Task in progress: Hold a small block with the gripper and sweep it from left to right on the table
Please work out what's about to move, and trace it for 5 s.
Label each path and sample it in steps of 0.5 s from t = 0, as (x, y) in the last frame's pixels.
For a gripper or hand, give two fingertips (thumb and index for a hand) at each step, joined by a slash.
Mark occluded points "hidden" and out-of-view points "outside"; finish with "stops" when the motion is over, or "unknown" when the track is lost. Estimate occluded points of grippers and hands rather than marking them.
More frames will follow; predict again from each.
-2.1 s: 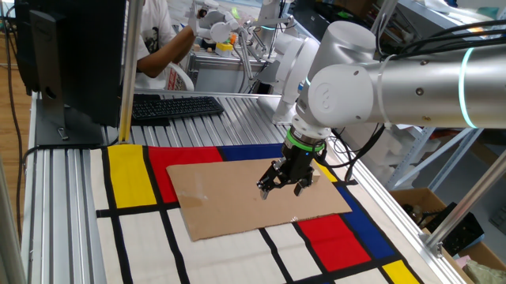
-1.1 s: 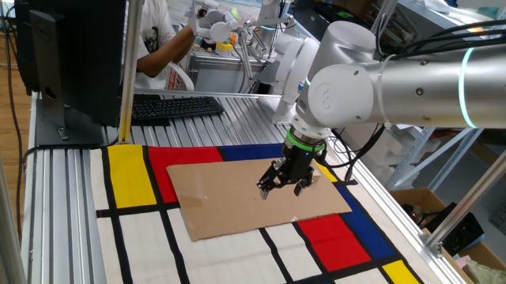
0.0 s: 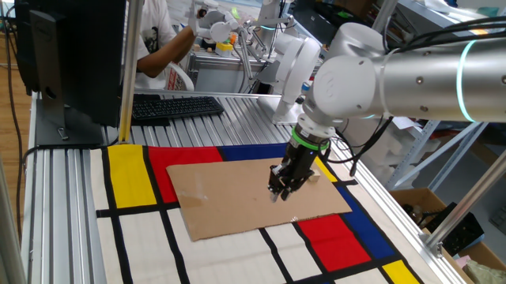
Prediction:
human hand: (200, 14)/(206, 11) (200, 14)/(206, 11) (201, 14)/(207, 11) (202, 13)/(208, 10) (208, 14)/(213, 11) (214, 16)/(219, 13) (220, 17)/(225, 14) (224, 18)/(229, 16) stops
gripper: (271, 202)/(282, 200) (277, 201)/(277, 201) (277, 200)/(277, 200) (279, 187)/(279, 187) (289, 176)/(289, 176) (301, 167)/(301, 167) (314, 166)/(314, 166) (320, 165)/(320, 165) stops

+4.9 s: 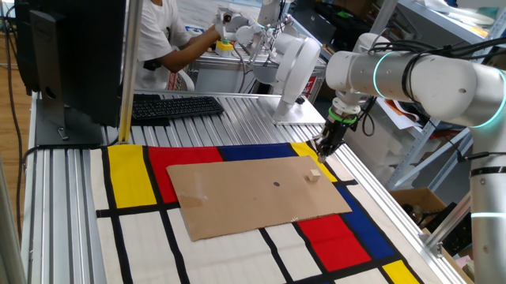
human hand: (225, 19)/(231, 17) (224, 20)/(229, 17) (223, 22)/(228, 19) (221, 24)/(227, 21) (221, 24)/(227, 21) (221, 24)/(227, 21) (220, 25)/(226, 23) (220, 27)/(226, 25) (221, 29)/(227, 26) stops
gripper: (320, 162)/(320, 162) (319, 163)/(319, 163) (317, 165)/(317, 165) (315, 167)/(315, 167) (316, 168)/(316, 168) (313, 168)/(319, 167) (311, 169)/(319, 167) (311, 170)/(320, 169) (312, 173)/(321, 171) stops

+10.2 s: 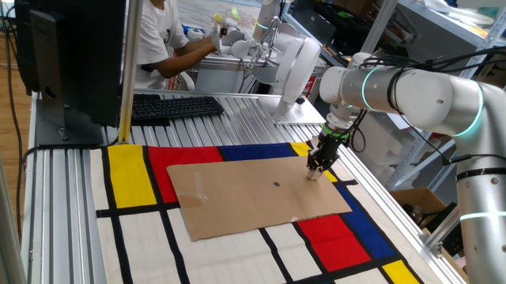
small wooden block: (315, 174) (314, 175) (314, 176) (314, 176) (313, 176) (312, 176) (311, 176) (310, 176) (307, 176) (305, 177) (303, 178)
human hand: (221, 32)/(227, 30) (221, 33)/(227, 30) (221, 33)/(226, 31) (220, 33)/(226, 31) (220, 34)/(225, 31) (219, 34)/(225, 32) (218, 33)/(223, 31) (216, 33)/(222, 31) (214, 33)/(220, 31) (213, 33)/(218, 31) (210, 33)/(216, 31)
gripper: (311, 176)/(317, 176) (310, 177)/(316, 177) (310, 177)/(316, 177) (310, 178)/(316, 178) (309, 178)/(315, 178) (308, 178)/(314, 178) (307, 178)/(313, 178) (305, 178)/(311, 178) (303, 179)/(309, 178) (302, 180)/(308, 179) (299, 180)/(305, 179)

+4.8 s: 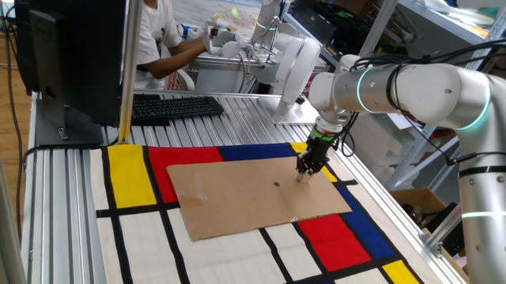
small wooden block: (304, 177) (300, 179) (296, 180) (290, 181) (288, 181) (284, 183) (281, 184) (279, 185) (276, 187) (273, 188) (272, 188)
human hand: (212, 33)/(217, 31) (208, 33)/(213, 30) (203, 32)/(209, 30) (198, 32)/(203, 30) (195, 32)/(201, 30) (191, 32)/(197, 30) (188, 32)/(194, 30) (186, 32)/(191, 30) (183, 32)/(189, 30) stops
gripper: (301, 180)/(307, 179) (298, 180)/(304, 179) (293, 181)/(300, 181) (288, 183)/(294, 183) (283, 184)/(290, 184) (280, 185)/(286, 185) (276, 186)/(283, 186) (274, 187)/(281, 187) (271, 189)/(278, 189) stops

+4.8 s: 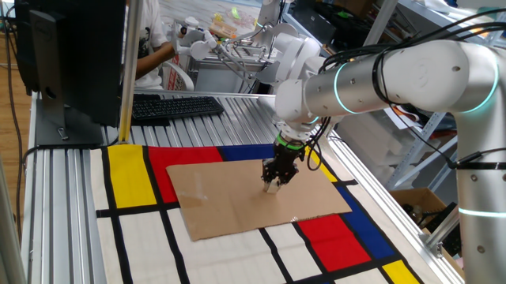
human hand: (181, 32)/(187, 30) (181, 32)/(187, 30) (181, 32)/(187, 30) (181, 32)/(187, 30) (180, 32)/(186, 30) (181, 33)/(186, 31) (181, 33)/(187, 31) (181, 33)/(187, 31) (181, 32)/(187, 29) (191, 28)/(197, 24) (204, 28)/(209, 26)

